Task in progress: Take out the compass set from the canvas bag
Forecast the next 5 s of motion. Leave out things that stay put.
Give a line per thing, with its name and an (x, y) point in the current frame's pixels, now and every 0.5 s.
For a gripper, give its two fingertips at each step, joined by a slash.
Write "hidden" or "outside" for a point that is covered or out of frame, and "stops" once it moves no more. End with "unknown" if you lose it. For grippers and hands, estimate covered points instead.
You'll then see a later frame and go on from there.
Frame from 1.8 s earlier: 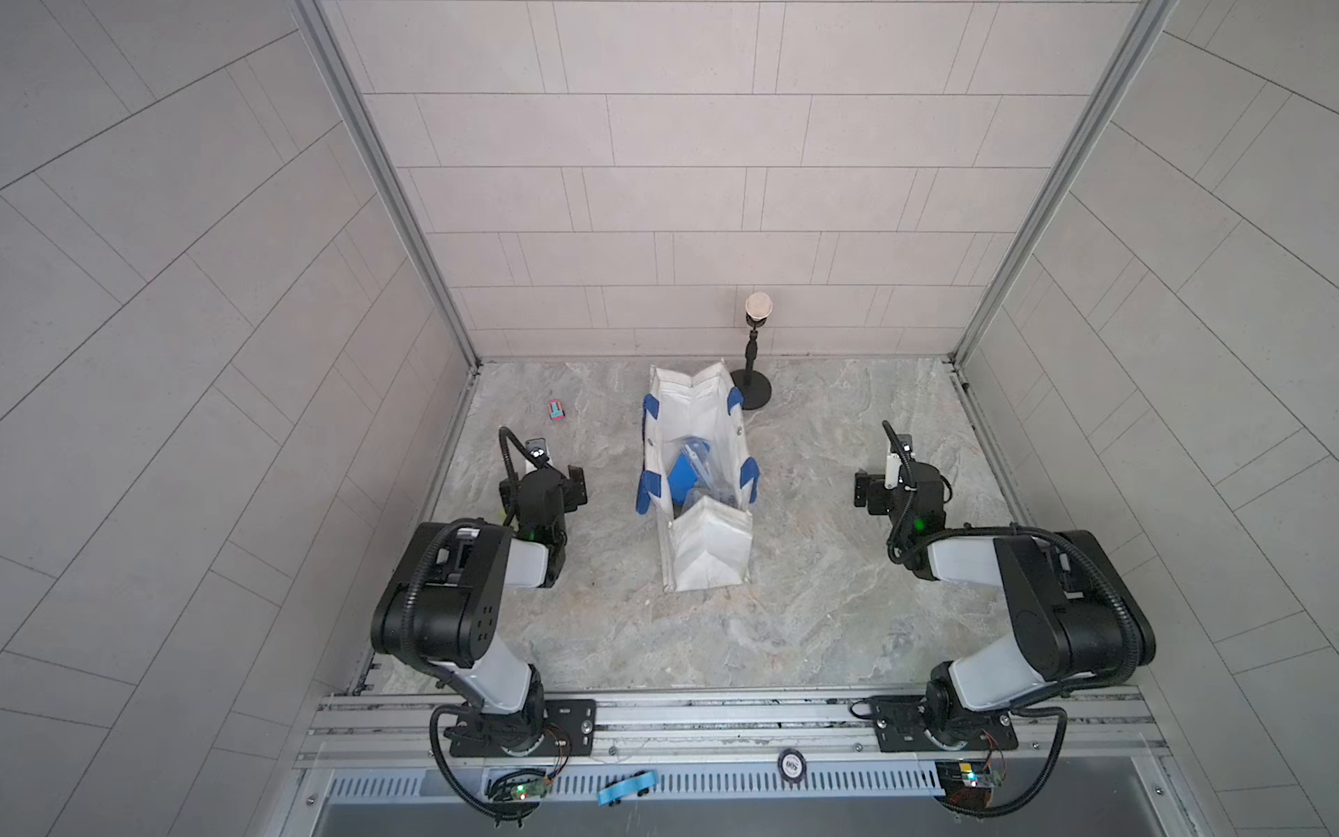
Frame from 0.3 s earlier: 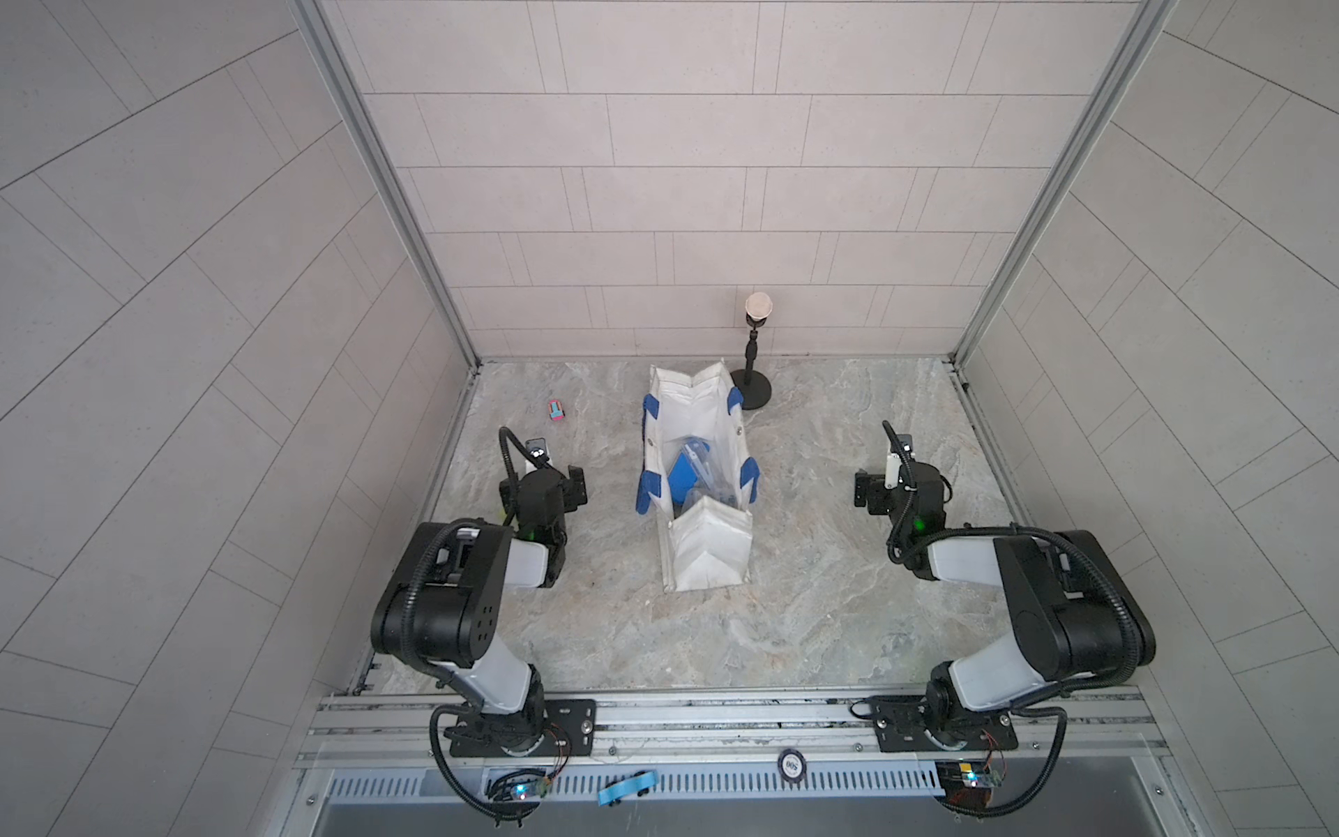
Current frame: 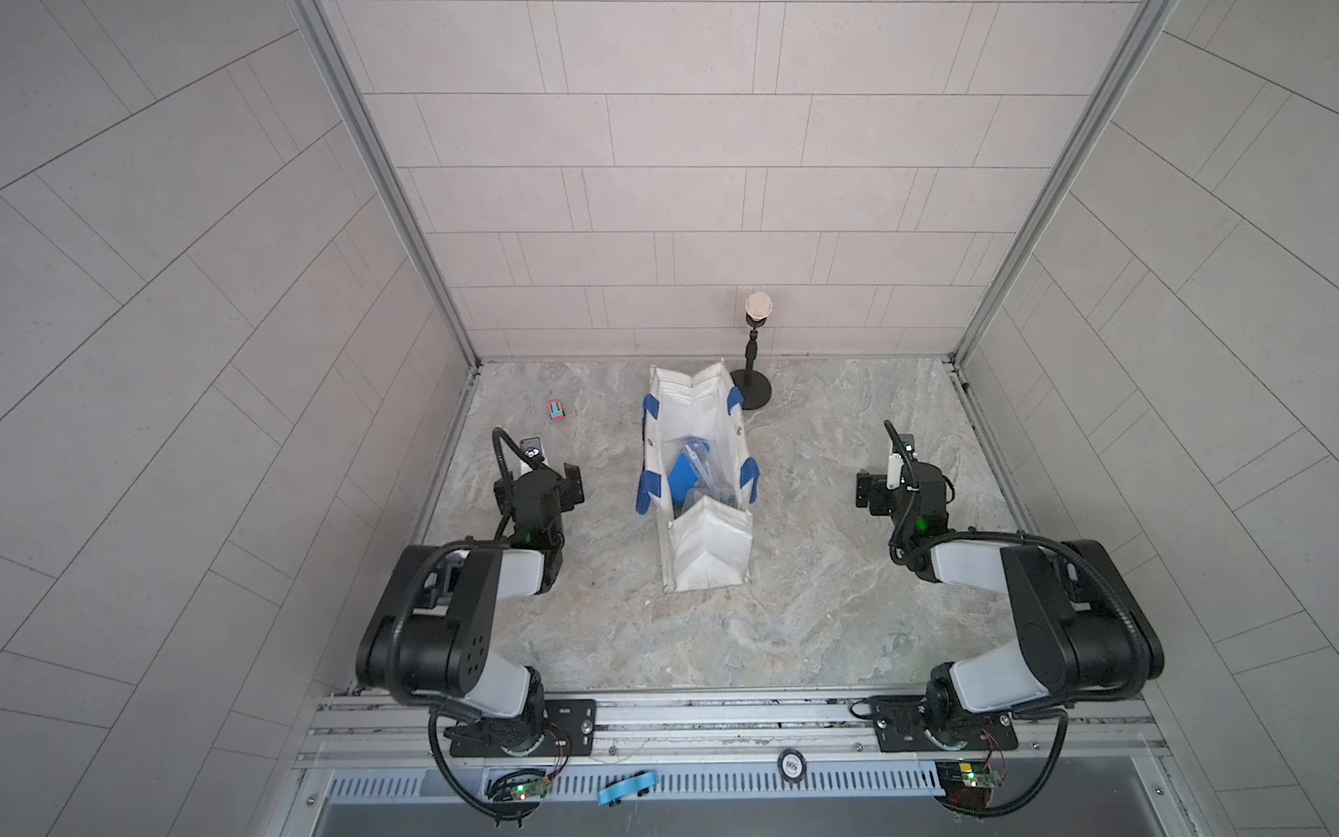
white canvas bag with blue handles: (699, 477) (699, 477) (699, 477) (699, 477) (700, 477) (671, 446) (651, 467) (651, 498) stops
clear compass case: (705, 469) (705, 469) (705, 469) (705, 469) (706, 467) (670, 425) hidden hidden hidden hidden hidden
clear compass case: (699, 460) (699, 460) (699, 460) (699, 460) (700, 460) (664, 431) hidden hidden hidden hidden hidden
left gripper: (523, 458)/(552, 458) (519, 401)/(540, 415) (551, 356)/(567, 374) (620, 389)/(632, 392) (651, 438)/(661, 433) (648, 396)/(657, 392) (649, 404)/(657, 400) (652, 437)/(661, 433) (655, 444)/(663, 439) (657, 437)/(665, 433) (659, 431)/(667, 427)
right gripper: (881, 460)/(910, 460) (900, 438)/(921, 417) (883, 398)/(898, 373) (770, 368)/(782, 347) (698, 411)/(714, 403) (686, 464)/(706, 465) (676, 481)/(690, 470) (670, 478)/(680, 459) (667, 469)/(678, 450) (667, 460)/(678, 444) (667, 452)/(678, 437)

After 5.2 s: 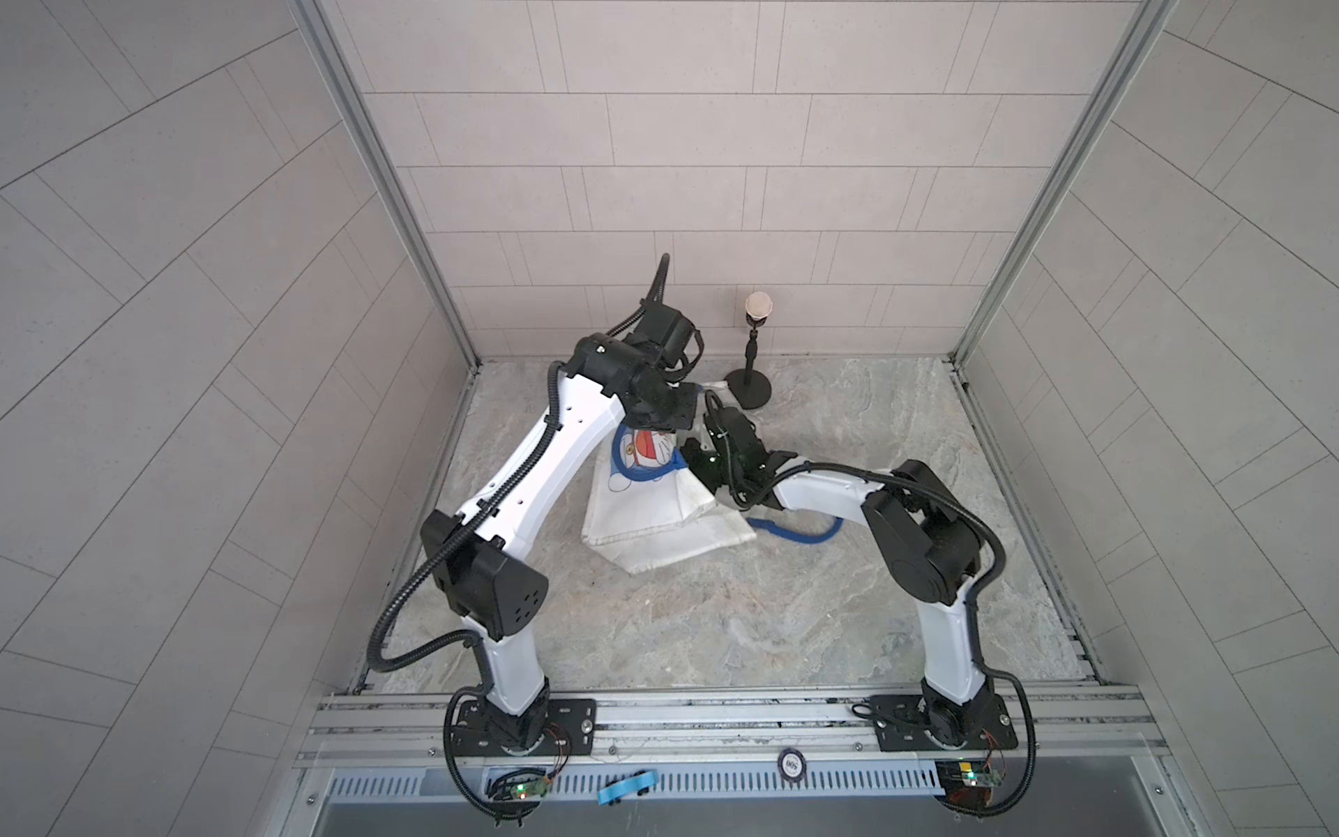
white canvas bag with blue handles: (667, 488) (701, 492) (707, 483) stops
left gripper: (676, 423)/(684, 418) (693, 435)/(701, 431) (701, 425)/(709, 421) (701, 426)/(709, 422) (695, 429)/(704, 422) (681, 435)/(690, 421) (667, 442)/(676, 421) (675, 475)/(687, 456) (677, 483)/(689, 472) (665, 484)/(674, 478) (665, 496)/(674, 490)
right gripper: (682, 456)/(693, 439) (711, 475)/(722, 456) (741, 462)/(751, 446) (775, 485)/(782, 471) (790, 493)/(796, 481) (778, 481)/(783, 471) (766, 469)/(770, 460) (763, 470)/(767, 461) (763, 472)/(767, 464) (774, 471)/(779, 459) (795, 460)/(803, 442)

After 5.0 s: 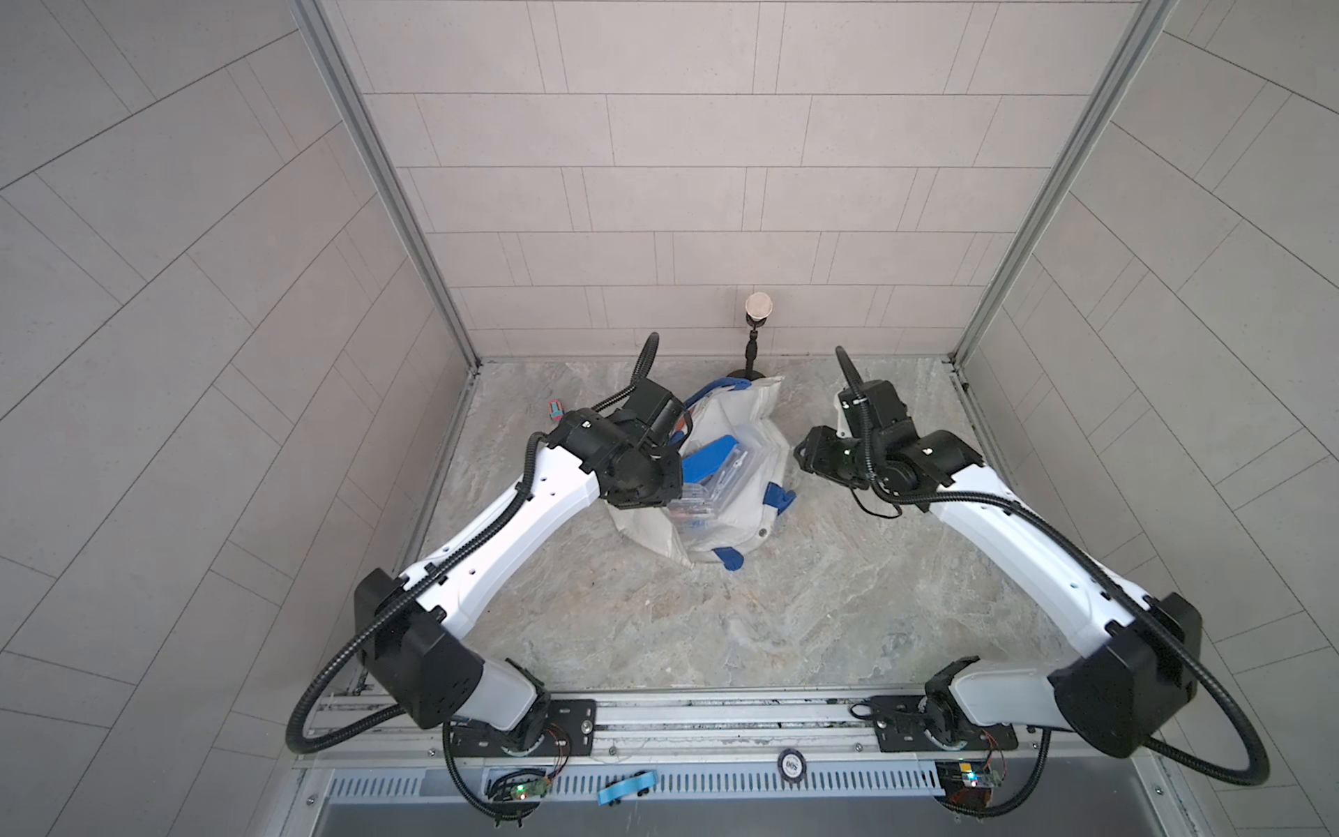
right gripper: (795, 460)/(803, 442) (756, 485)/(765, 465) (718, 510)/(726, 488) (690, 526)/(698, 503) (682, 524)/(690, 502) (682, 516)/(690, 495) (687, 516)/(695, 496) (692, 520)/(700, 499) (686, 518)/(694, 497) (684, 510)/(692, 491) (708, 484)/(714, 476)

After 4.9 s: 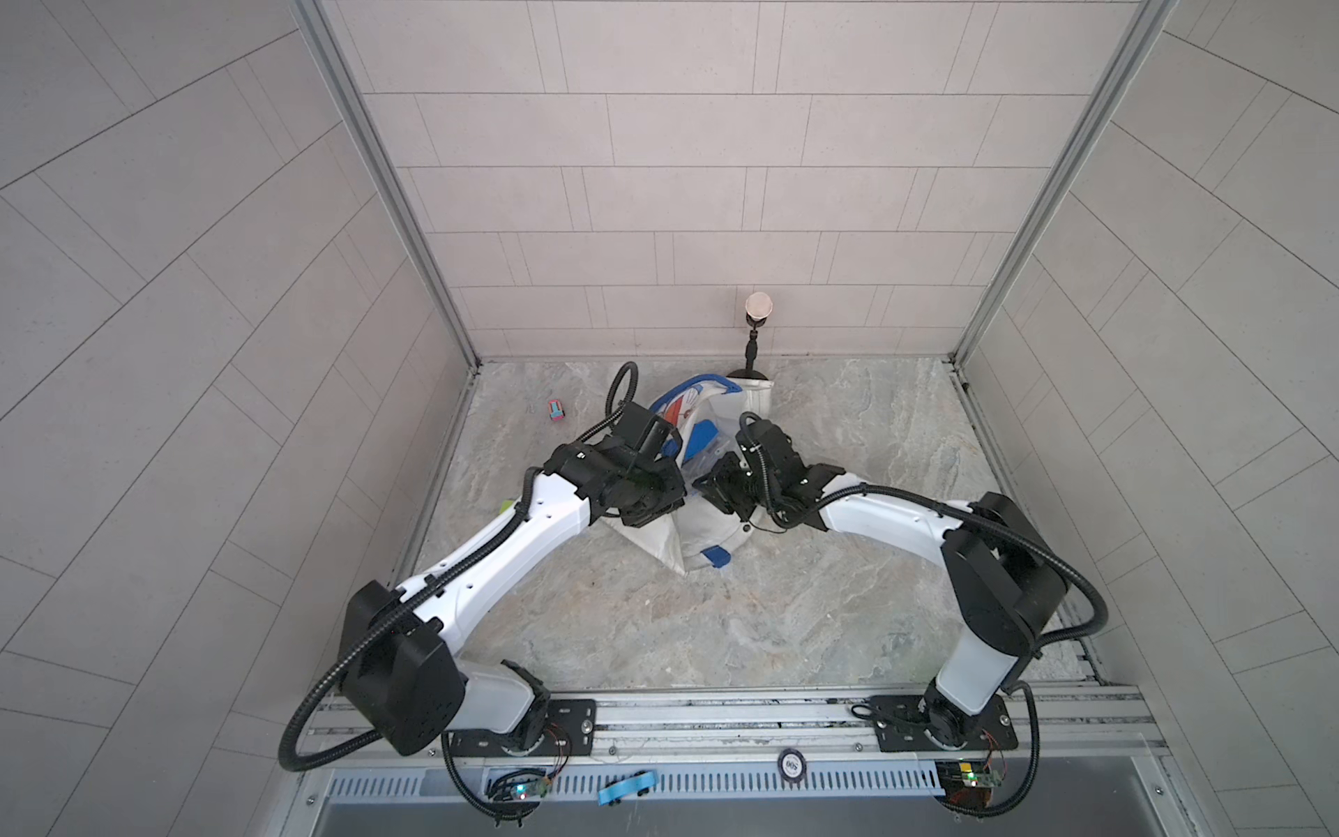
clear compass case: (695, 488) (739, 473) (765, 482) (791, 491) (812, 498) stops
clear compass case: (705, 465) (701, 465) (701, 465) (701, 466) (701, 467) (701, 467) hidden hidden (724, 458) hidden (820, 454)
right gripper: (693, 490)/(699, 481) (770, 462)/(776, 454) (784, 461)/(793, 448) (798, 459)/(809, 442) (787, 455)/(798, 434) (706, 463)/(710, 442) (692, 460)/(694, 441) (694, 453)/(697, 439) (708, 452)/(712, 442) (780, 453)/(784, 444) (821, 453)/(827, 442)

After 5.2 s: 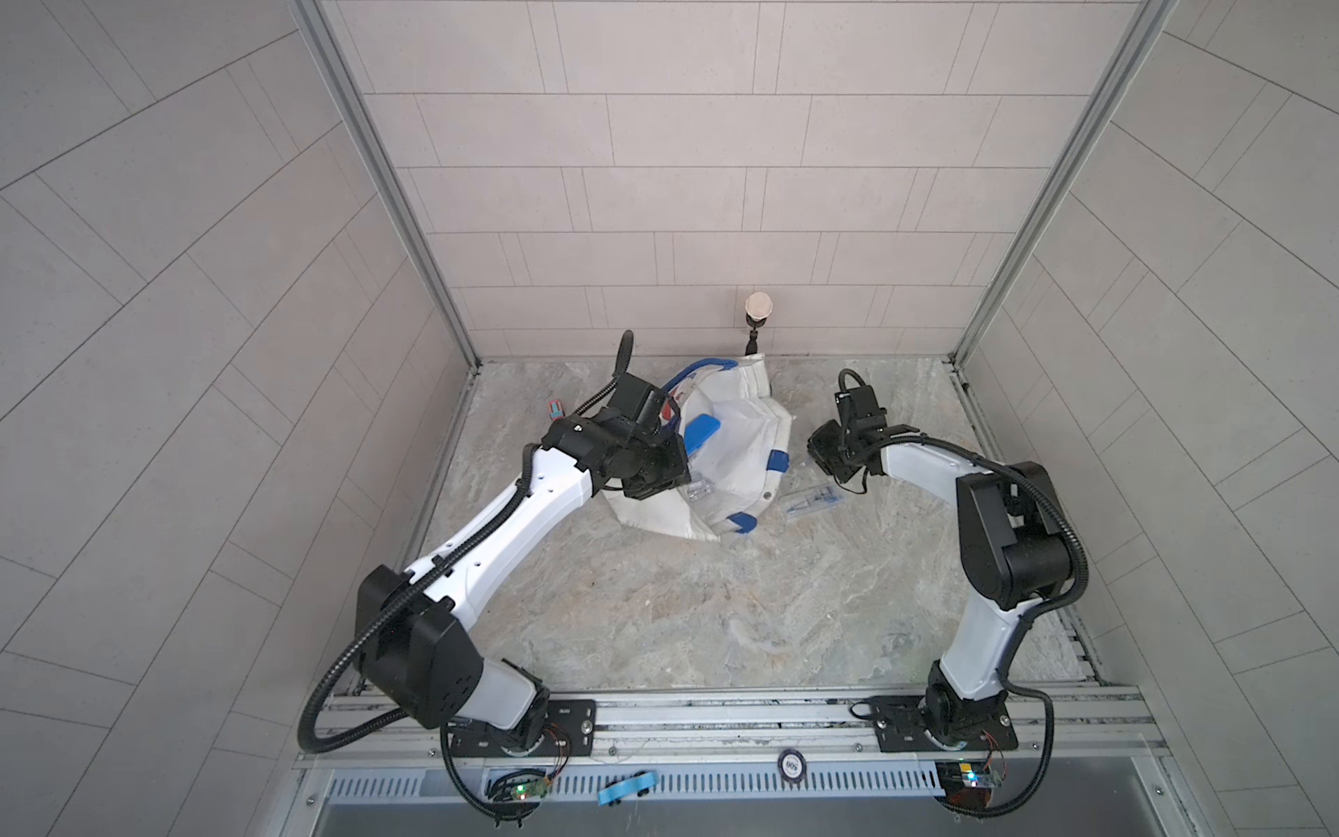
blue plastic case: (699, 435) (705, 450) (705, 450) (696, 447) (689, 438) (689, 430) (717, 431) (820, 443) (881, 455) (879, 469) (879, 469)
right gripper: (810, 454)/(816, 442) (816, 454)/(826, 435) (701, 488)/(711, 467) (687, 466)/(696, 445) (679, 450)/(688, 432) (683, 445)/(690, 431) (713, 448)/(719, 438) (814, 458)/(821, 448) (871, 464)/(879, 452) (849, 467)/(859, 450) (768, 448)/(782, 429)

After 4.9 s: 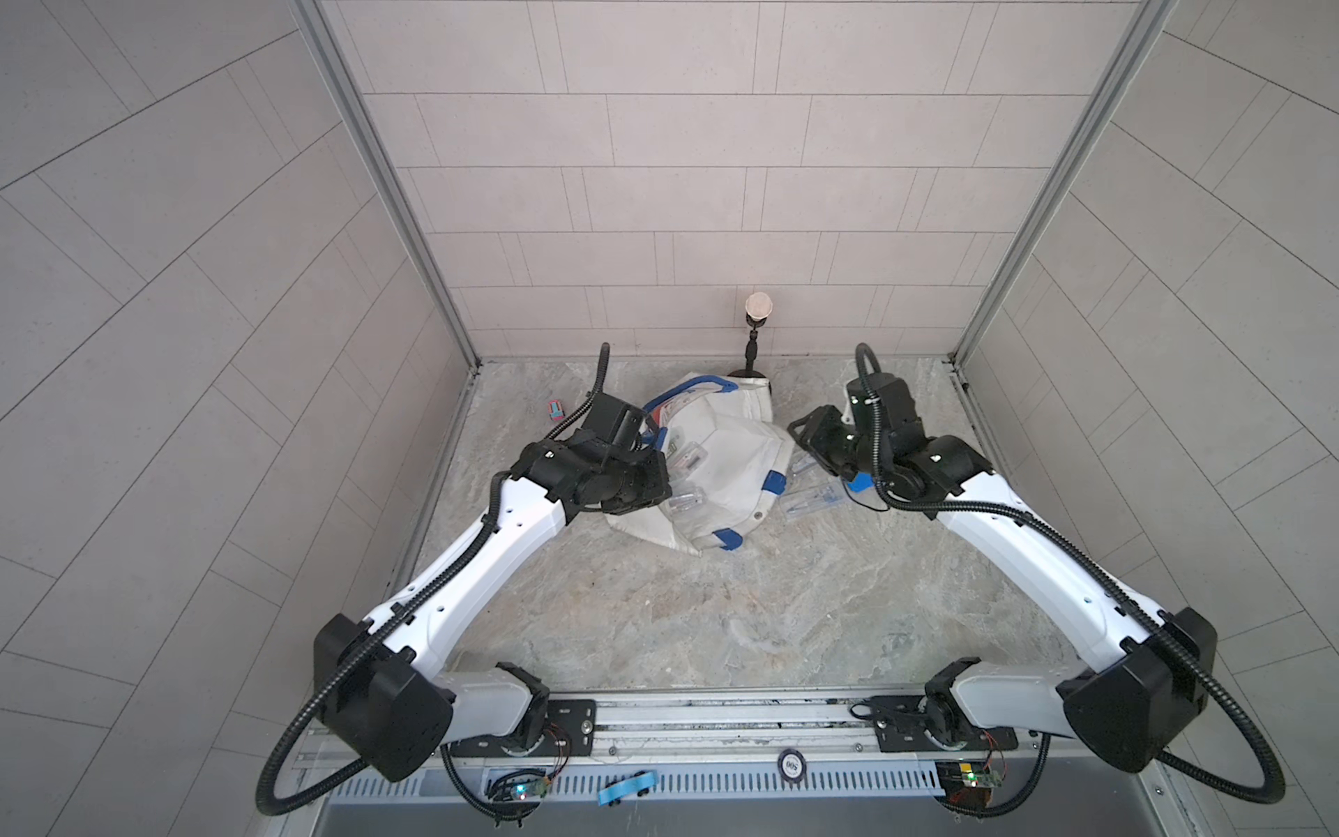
clear compass case: (682, 498) (682, 500) hidden hidden hidden hidden hidden (822, 474) (874, 547) (873, 563) (877, 559)
right gripper: (789, 435)/(803, 416) (686, 498)/(697, 477) (672, 490)/(682, 469) (669, 477)/(678, 458) (667, 475)/(674, 460) (664, 473)/(670, 462) (731, 464)/(737, 455) (837, 453)/(843, 445) (896, 532)/(903, 521) (895, 501)/(909, 482) (736, 485)/(749, 465)

